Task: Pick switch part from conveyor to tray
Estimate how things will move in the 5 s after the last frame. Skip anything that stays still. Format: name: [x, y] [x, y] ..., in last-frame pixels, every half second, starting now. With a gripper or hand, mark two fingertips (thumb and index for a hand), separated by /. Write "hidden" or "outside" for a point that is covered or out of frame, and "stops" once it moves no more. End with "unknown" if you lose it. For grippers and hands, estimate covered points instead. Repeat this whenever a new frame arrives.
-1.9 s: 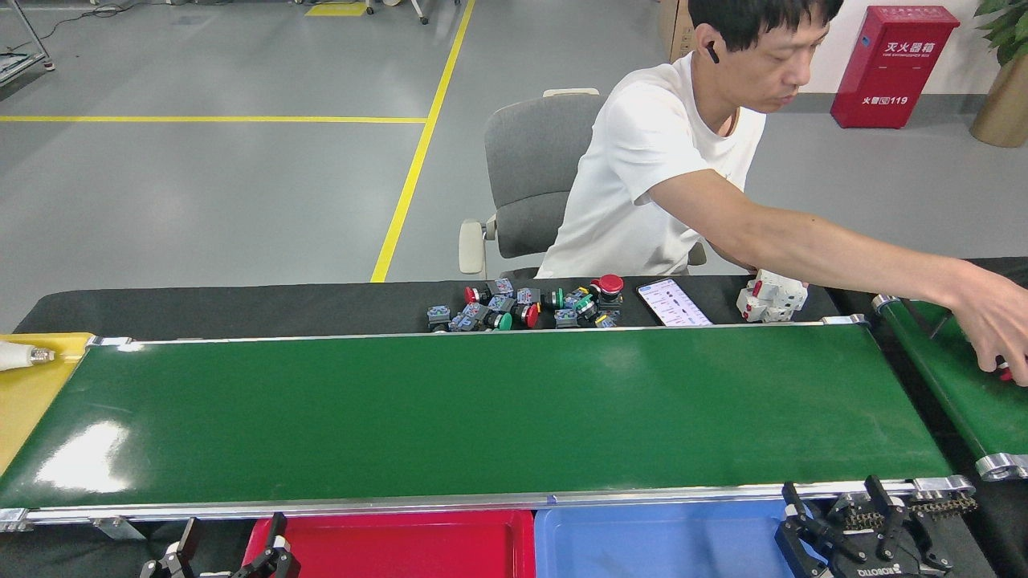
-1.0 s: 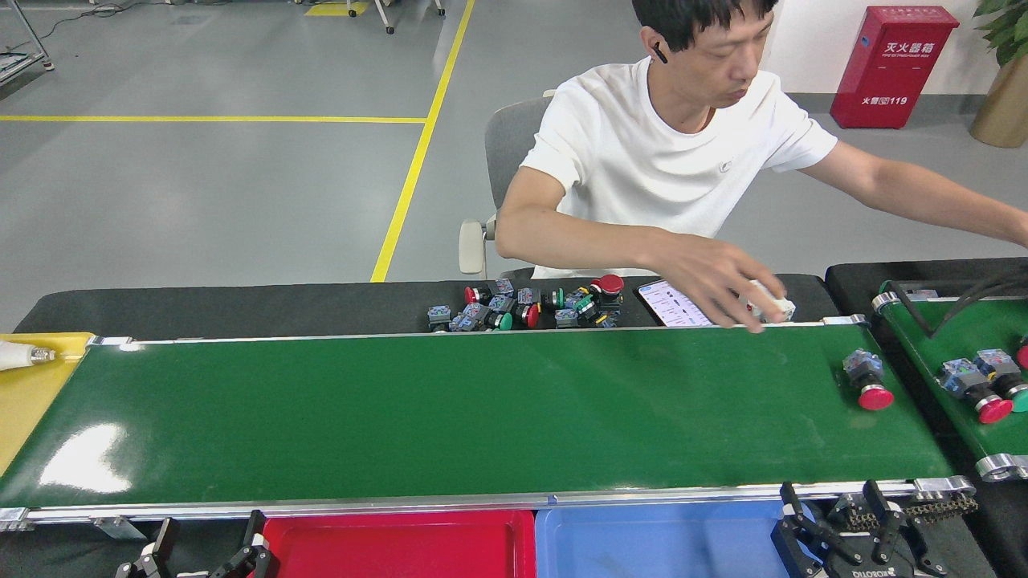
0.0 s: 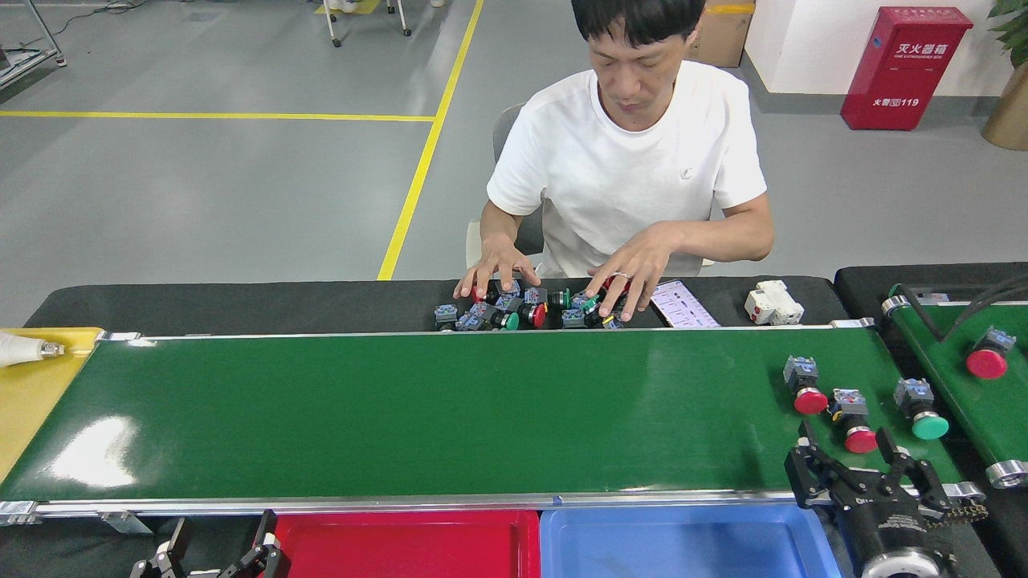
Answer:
red push-button switch: [853, 421] [823, 423] [781, 408] [655, 454] [514, 535] [463, 569] [444, 574] [440, 575] [440, 572] [435, 572] [430, 570]
red push-button switch: [805, 385] [777, 387] [741, 383] [711, 383] [686, 385] [650, 385] [592, 381] [549, 380] [512, 379] [473, 376] [441, 368]
green push-button switch: [920, 408] [896, 414] [863, 417] [834, 419] [807, 424] [770, 424] [708, 414] [663, 413] [627, 409] [624, 421] [559, 512]
red push-button switch: [989, 353] [968, 359] [945, 397] [912, 408] [883, 410] [847, 410] [784, 399] [739, 395] [700, 394] [657, 392] [616, 394]
white circuit breaker: hidden [1023, 357] [1009, 361] [999, 369] [996, 381] [972, 385] [882, 374] [830, 371] [790, 371] [746, 369] [703, 366]
red push-button switch with yellow collar: hidden hidden [1023, 300] hidden hidden hidden [961, 337] [947, 341] [920, 343] [857, 388] [803, 412]
green push-button switch: [596, 308] [610, 305] hidden hidden hidden hidden [985, 358] [966, 362] [930, 365] [902, 384] [869, 399]
red push-button switch: [594, 297] [604, 295] hidden hidden hidden hidden [996, 328] [992, 336] [967, 344] [901, 356] [843, 362]
red push-button switch: [495, 292] [508, 295] [512, 298] [526, 300] [551, 301] [557, 299] [533, 292] [578, 255] [565, 242] [641, 216] [895, 202]
green push-button switch: [548, 299] [556, 299] [559, 299] [572, 299] [593, 299] [600, 297] [567, 287] [600, 241] [587, 239] [655, 218] [894, 196]
red push-button switch: [522, 310] [530, 311] [535, 311] [550, 311] [570, 311] [579, 310] [550, 302] [592, 259] [568, 254] [639, 229] [891, 219]
yellow push-button switch: [573, 320] [582, 321] [585, 321] [591, 321] [604, 321] [612, 321] [590, 318] [583, 318] [580, 318] [573, 317] [566, 316]
yellow push-button switch: [445, 320] [453, 318] [457, 318] [463, 317] [472, 315] [470, 315] [445, 319] [439, 320] [439, 320] [430, 321] [423, 323]
green push-button switch: [496, 316] [504, 318] [508, 318] [516, 318] [526, 317] [527, 315] [501, 316] [494, 316] [493, 316] [485, 316] [478, 318]
green push-button switch: [469, 323] [477, 321] [482, 321] [488, 321] [497, 320] [496, 320] [470, 322] [463, 323] [463, 323] [455, 324] [449, 324]
hand on the left: [533, 273]/[535, 286] [556, 291]/[541, 305] [553, 288]/[535, 310] [567, 288]/[549, 315] [592, 300]/[565, 319] [602, 303]/[578, 317] [560, 295]/[544, 315] [597, 249]/[593, 275] [599, 212]/[600, 236] [552, 230]/[538, 241] [487, 297]/[457, 314]
hand on the right: [601, 270]/[586, 295] [610, 286]/[616, 313] [910, 291]/[918, 307] outside [739, 260]/[745, 273] [717, 290]/[736, 308] [673, 272]/[706, 304] [618, 226]/[629, 266] [586, 225]/[572, 255] [656, 205]/[626, 239] [885, 184]/[936, 220]
robot's left gripper: [194, 522]/[271, 516] [201, 515]/[277, 511] [202, 511]/[278, 508] [202, 510]/[278, 506] [209, 496]/[285, 495] [207, 499]/[283, 497] [185, 517]/[262, 512] [271, 464]/[343, 482] [455, 401]/[510, 443] [459, 363]/[510, 396] [453, 365]/[457, 367]
robot's right gripper: [887, 438]/[811, 431] [860, 434]/[790, 428] [779, 413]/[766, 413] [716, 437]/[704, 442] [512, 531]/outside [633, 428]/[573, 460] [859, 474]/[783, 476] [769, 449]/[700, 457] [654, 397]/[609, 401] [613, 384]/[605, 385] [543, 510]/[505, 556]

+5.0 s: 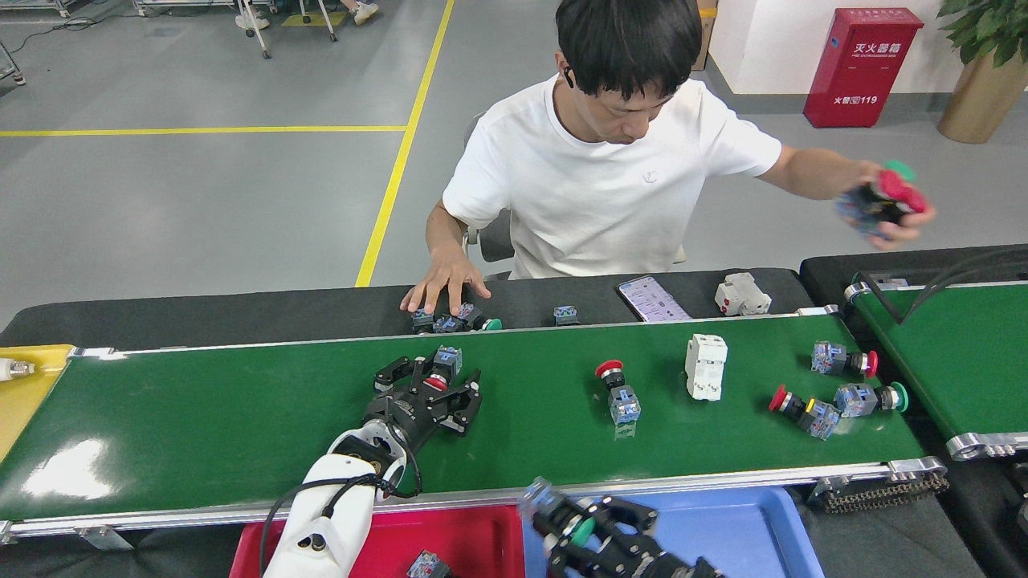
red push-button switch: [429, 570] [437, 570] [439, 572] [442, 572] [450, 569] [450, 568] [438, 571] stops
red push-button switch: [442, 371] [430, 343] [365, 453] [313, 532] [296, 558] hidden hidden hidden hidden hidden [280, 567]
red push-button switch: [618, 393] [592, 395] [558, 398] [529, 399] [500, 400] [465, 400] [414, 404] [368, 409] [342, 406] [303, 453] hidden
white circuit breaker: [705, 366] [682, 371] [649, 374] [620, 378] [593, 378] [569, 367] [618, 455] [694, 554] [691, 574] stops
red push-button switch with yellow collar: [805, 411] [780, 419] [749, 422] [718, 425] [689, 431] [652, 431] [599, 429] [552, 429] [516, 429] [481, 433] [448, 435]
green push-button switch: [871, 398] [849, 408] [818, 413] [790, 419] [762, 424] [726, 423] [673, 419] [626, 417] [590, 417] [557, 422] [523, 425]
red push-button switch: [845, 361] [825, 368] [794, 371] [768, 376] [743, 381] [709, 381] [657, 377] [612, 376] [578, 377] [547, 380] [517, 382]
red push-button switch: [887, 189] [995, 347] [970, 354] [959, 363] [925, 368] [879, 371] [823, 365] [776, 360] [742, 361] [714, 364] [686, 368]
green push-button switch: [883, 185] [1010, 330] [996, 349] [993, 362] [989, 377] [941, 388] [881, 388] [835, 382] [802, 384] [773, 388] [744, 393]
red push-button switch: [880, 209] [1012, 344] [1020, 344] [1020, 357] [1016, 370] [987, 372] [924, 371] [880, 377] [844, 379] [815, 385] [787, 391]
yellow push-button switch: [565, 316] [577, 318] [580, 318] [591, 317] [611, 309] [845, 287] [975, 319] [952, 336] [936, 343] [899, 372] [866, 388]
yellow push-button switch: [422, 323] [434, 321] [456, 321] [513, 316] [532, 311] [520, 306] [511, 300] [581, 279] [682, 276] [720, 257] hidden
green push-button switch: [477, 318] [489, 318] [506, 318] [545, 311] [557, 301] [544, 285] [532, 275] [598, 246] [707, 262] [740, 249] hidden
green push-button switch: [448, 324] [462, 324] [486, 321] [542, 320] [565, 315] [542, 289] [523, 273] [585, 243] [719, 275] [760, 254] hidden
hand on the left: [487, 295]/[456, 313] [497, 311]/[465, 326] [520, 306]/[495, 329] [550, 301]/[536, 328] [565, 290]/[554, 321] [549, 270]/[538, 303] [531, 261]/[524, 293] [589, 235]/[596, 268] [687, 263]/[688, 293] [713, 235]/[716, 259] [662, 274]/[664, 288]
hand on the right: [875, 170]/[928, 210] [994, 339]/[1022, 331] [898, 276]/[945, 280] [661, 310]/[694, 316] [603, 293]/[618, 313] [818, 268]/[846, 293] [917, 270]/[958, 286] [628, 227]/[651, 299] [691, 249]/[701, 289] [720, 238]/[714, 283] [933, 308]/[934, 312]
robot's left gripper: [455, 365]/[461, 367] [442, 340]/[444, 341] [369, 456]/[373, 459] [289, 508]/[354, 551] [161, 516]/[236, 522] [190, 512]/[264, 520] [330, 436]/[395, 458] [345, 399]/[406, 416] [359, 401]/[362, 402] [316, 455]/[319, 456] [276, 514]/[338, 555]
robot's right gripper: [556, 500]/[529, 529] [490, 525]/outside [776, 438]/[716, 440] [767, 428]/[703, 430] [628, 365]/[566, 370] [574, 362]/[571, 363] [600, 401]/[596, 403] [716, 500]/[681, 557] [780, 418]/[726, 438] [815, 454]/[749, 457] [813, 461]/[749, 463]

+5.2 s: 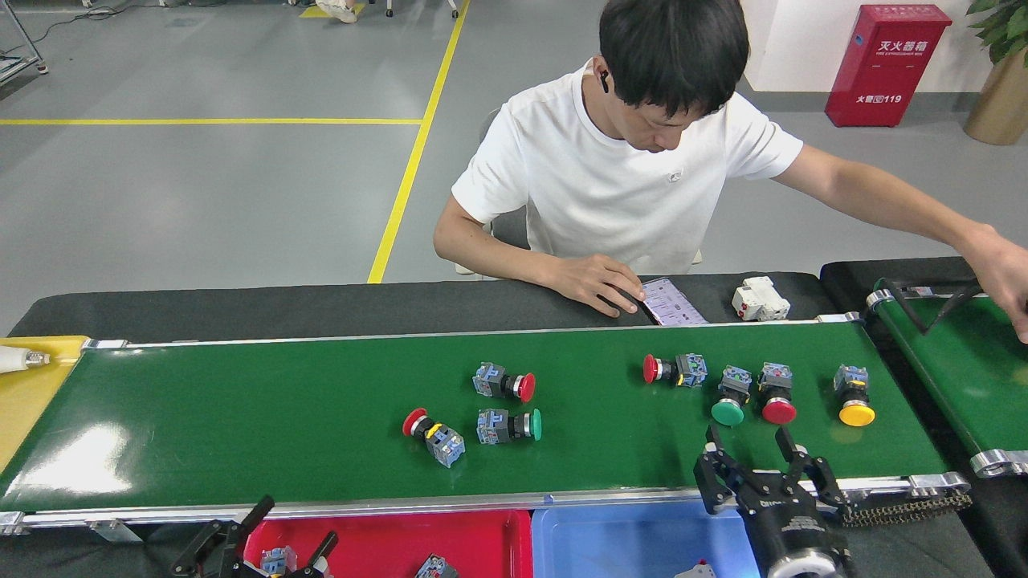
red push-button switch with yellow collar: [434, 435] [408, 435] [372, 435] [330, 438] [295, 425] [282, 438] [309, 496] [361, 554] [398, 547] [393, 547] [387, 546]
green push-button switch: [509, 425] [483, 425] [446, 425] [404, 428] [364, 423] [328, 422] [291, 423] [260, 422] [231, 419] [188, 421] [164, 415]
red push-button switch: [504, 382] [480, 382] [446, 382] [407, 385] [370, 384] [335, 386] [301, 386] [274, 385] [246, 382] [206, 386] [172, 385]
red push-button switch: [675, 369] [652, 372] [620, 372] [575, 374] [536, 374] [501, 375] [468, 377] [439, 377] [411, 377] [371, 378] [336, 380]
green push-button switch: [732, 395] [708, 398] [671, 394] [488, 524] hidden hidden hidden hidden hidden hidden hidden
red push-button switch: [776, 393] [758, 389] [726, 387] [685, 387] [645, 386] [610, 386] [576, 389] [546, 390] [517, 390] [475, 390] [441, 391]
yellow push-button switch: [853, 395] [832, 401] [796, 401] [756, 401] [716, 400] [679, 399] [645, 402] [616, 404] [592, 404] [534, 449] [442, 566]
yellow push-button switch: hidden [1014, 326] [997, 338] [969, 341] [941, 341] [916, 346] [883, 355] [859, 365] [832, 369] [792, 368] [755, 364]
green push-button switch: hidden hidden [1023, 321] [1002, 321] [981, 325] [967, 334] [944, 362] [900, 416] [873, 410] [828, 412] [790, 407]
green push-button switch: hidden hidden hidden [1009, 355] [993, 358] [975, 367] [959, 372] [953, 368] [908, 406] [847, 414] [806, 412]
hand on the left: [641, 291]/[642, 300] [664, 297]/[673, 314] [674, 300]/[692, 319] [671, 301]/[681, 321] [665, 301]/[674, 321] [662, 300]/[673, 320] [661, 300]/[677, 322] [668, 301]/[680, 321] [677, 296]/[691, 312] [667, 302]/[677, 319] [662, 298]/[667, 315]
hand on the right: [1022, 337]/[1026, 324] [1023, 296]/[1026, 306] [719, 195]/[705, 214] outside outside outside outside outside outside outside outside
robot's left gripper: [276, 507]/[338, 546] [134, 535]/[213, 535] [158, 537]/[236, 531] [275, 449]/[342, 461] [297, 411]/[346, 418] [290, 408]/[293, 408] [344, 506]/[348, 508] [316, 522]/[380, 559] [147, 552]/[225, 550] [146, 450]/[218, 442] [179, 401]/[188, 399]
robot's right gripper: [787, 436]/[721, 435] [729, 390]/[683, 388] [670, 383]/[669, 383] [511, 478]/[493, 495] [468, 514]/[415, 575] [736, 398]/[669, 404] [798, 472]/[727, 470] [653, 404]/[589, 409] [593, 393]/[592, 393] [544, 430]/[537, 433] [466, 515]/[408, 570]

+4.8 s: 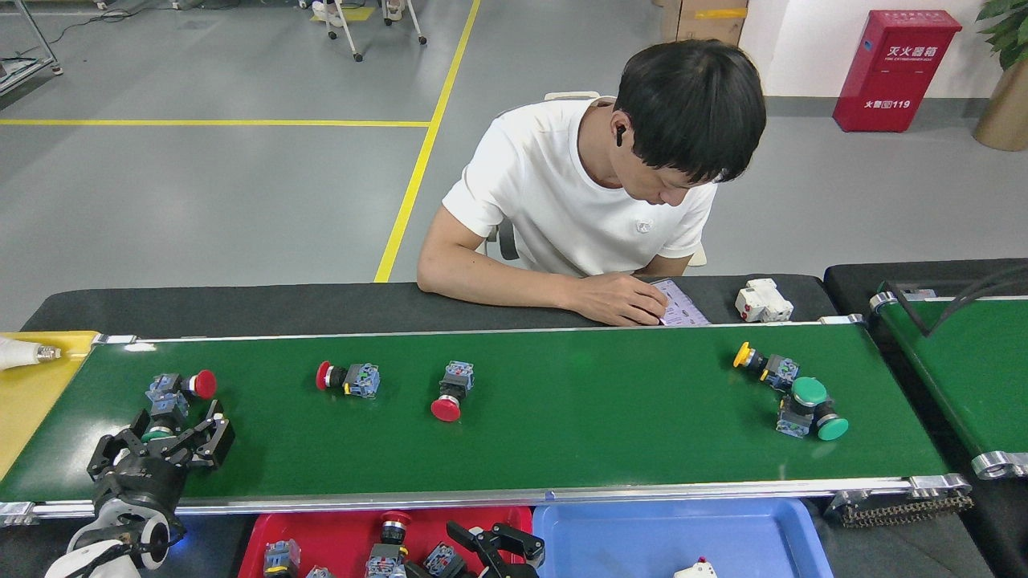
green push-button switch: [164, 417] [165, 409] [273, 499] [330, 545] [332, 544] [331, 543] [324, 546] [323, 546] [323, 547] stops
red push-button switch: [182, 387] [151, 381] [118, 380] [88, 378] [45, 390] [7, 406] [3, 416] [2, 419] [1, 423] [0, 426] hidden
red push-button switch: [347, 379] [314, 381] [279, 383] [248, 383] [217, 382] [182, 383] [140, 387] [104, 389] [65, 393] [30, 405] [25, 409]
red push-button switch: [451, 390] [418, 393] [384, 394] [351, 395] [319, 395] [283, 396] [246, 396] [234, 385] [241, 450] [308, 541] [342, 551]
yellow push-button switch: [766, 364] [733, 364] [700, 367] [669, 369] [636, 365] [600, 361] [559, 361] [523, 362] [488, 365] [454, 369] [422, 370]
green push-button switch: [802, 406] [765, 407] [728, 411] [693, 414] [654, 410] [611, 424] [546, 504] [477, 533] [443, 548] stops
green push-button switch: [818, 413] [783, 411] [750, 413] [718, 415] [677, 414] [626, 426] [545, 489] [489, 513] [464, 528] stops
robot's left gripper: [156, 413]/[215, 406] [176, 398]/[178, 397] [277, 509]/[282, 510] [315, 536]/[377, 576] [154, 549]/[228, 548] [193, 449]/[261, 449] [230, 382]/[292, 384] [228, 376]/[257, 376] [242, 401]/[244, 401] [308, 554]/[342, 576] [239, 541]/[310, 566]
robot's right gripper: [467, 524]/outside [620, 390]/[554, 405] [793, 453]/[718, 454] [779, 440]/[709, 441] [685, 403]/[622, 410] [626, 396]/[605, 401] [516, 494]/[465, 544] [523, 471]/[467, 514] [811, 413]/[743, 414] [884, 474]/[807, 477] [883, 474]/[805, 478]

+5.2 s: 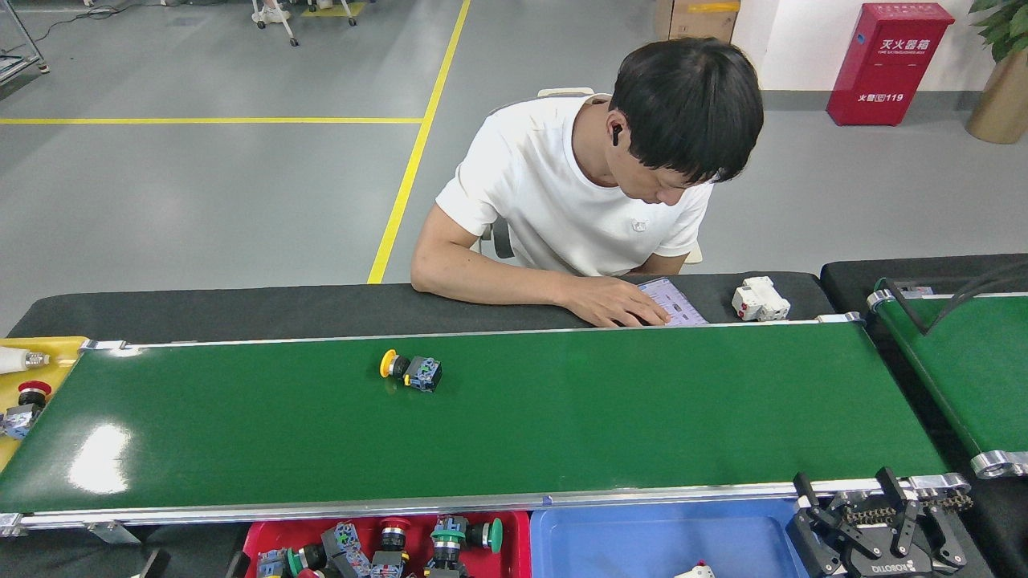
white circuit breaker: [696, 576] [689, 576] [660, 568] [617, 555] [597, 550] [595, 553] [614, 559] [656, 567] [677, 573] [686, 575] [693, 576]
red push-button switch with yellow collar: [390, 552] [385, 553] [343, 566] [307, 575] hidden hidden hidden [339, 568] [369, 561] [380, 557] [389, 555]
green push-button switch: [320, 554] [316, 556] [296, 567] hidden hidden hidden hidden hidden [306, 562] [317, 557] [324, 554]
red push-button switch: [344, 551] [340, 553] [320, 562] hidden hidden hidden hidden [287, 572] [319, 562] [329, 556] [339, 553]
yellow push-button switch: [411, 371] [376, 373] [279, 400] [169, 443] [96, 468] [49, 483] [90, 527] [247, 571] [293, 565] [302, 558] [313, 553]
green push-button switch: [447, 549] [441, 551] [401, 563] [355, 573] [339, 576] hidden hidden [396, 566] [425, 559] [437, 555] [445, 553]
green push-button switch: [471, 533] [465, 533] [424, 545] [379, 561] [362, 570] [358, 573] [376, 567] [419, 548] [448, 538] [459, 536] [468, 535]
hand on the left: [659, 303]/[671, 321] [650, 303]/[662, 321] [590, 286]/[596, 303] [516, 282]/[519, 299] [483, 283]/[486, 299] [479, 283]/[481, 300] [505, 280]/[508, 298] [574, 283]/[579, 301] [618, 292]/[624, 309] [636, 294]/[640, 312] [646, 293]/[645, 308]
robot's left gripper: [182, 551]/[257, 558] [142, 513]/[218, 509] [176, 454]/[247, 453] [99, 488]/[177, 479] [46, 481]/[128, 468] [78, 461]/[78, 461] [80, 522]/[82, 522] [235, 575]/outside [179, 546]/[254, 568] outside/[178, 576] [190, 543]/[267, 539]
robot's right gripper: [882, 474]/[805, 477] [880, 466]/[804, 468] [859, 426]/[786, 433] [764, 376]/[701, 391] [716, 361]/[655, 380] [706, 362]/[646, 381] [709, 361]/[649, 380] [725, 346]/[661, 359] [758, 392]/[689, 396] [804, 451]/[731, 455] [847, 471]/[772, 479]

